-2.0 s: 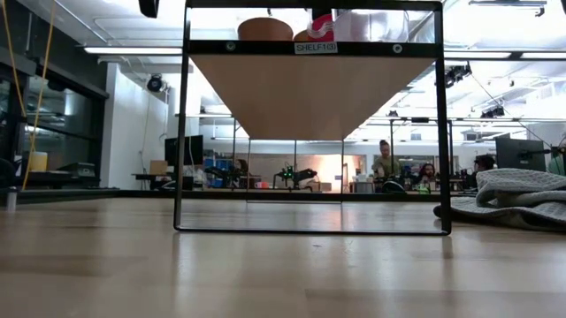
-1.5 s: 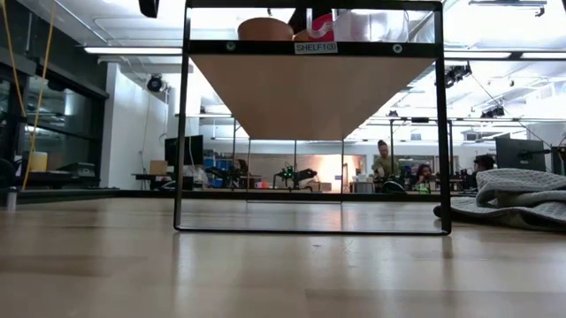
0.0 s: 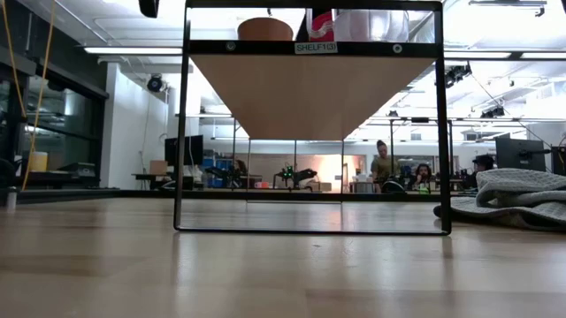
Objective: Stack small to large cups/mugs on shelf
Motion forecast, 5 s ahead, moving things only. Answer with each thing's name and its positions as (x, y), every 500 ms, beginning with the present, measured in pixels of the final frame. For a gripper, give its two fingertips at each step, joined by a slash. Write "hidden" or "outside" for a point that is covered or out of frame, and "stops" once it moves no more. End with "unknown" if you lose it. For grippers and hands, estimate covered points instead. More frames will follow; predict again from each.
robot's right gripper: (299, 48)/(299, 48) (344, 3)/(344, 3) (407, 56)/(407, 56) (373, 68)/(373, 68) (365, 68)/(365, 68) (385, 22)/(385, 22) outside outside outside stops

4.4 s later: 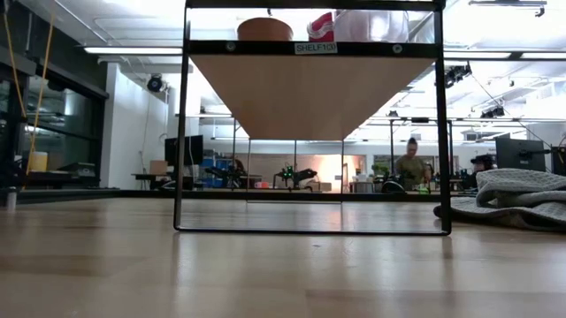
dark gray mug: hidden hidden hidden (76, 17) (190, 19) (235, 18) (246, 21) (252, 24) stops
robot's left gripper: outside outside outside (57, 34)/(57, 34) (207, 25)/(207, 25) (251, 33)/(251, 33) (259, 35)/(258, 35) (272, 32)/(268, 29) (273, 21)/(265, 16) outside outside

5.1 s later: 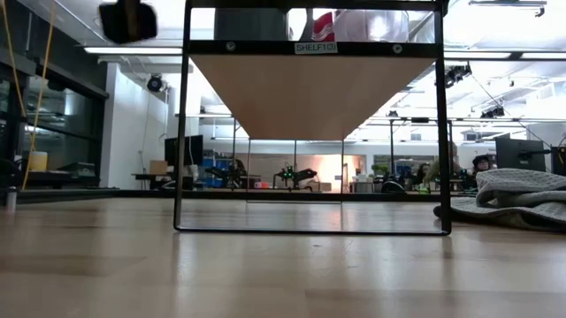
dark gray mug: (252, 24) (252, 24) (263, 26) (271, 28) stops
robot's left gripper: outside (226, 11)/(226, 11) (240, 26)/(240, 26) (244, 37)/(244, 37) outside outside outside outside stops

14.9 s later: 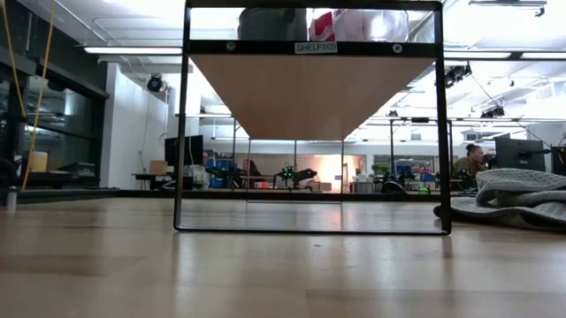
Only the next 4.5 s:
clear glass mug: hidden hidden hidden hidden hidden hidden hidden (238, 16) (241, 20) (273, 24)
robot's left gripper: outside outside outside outside outside outside outside outside outside (231, 9)/(236, 0)

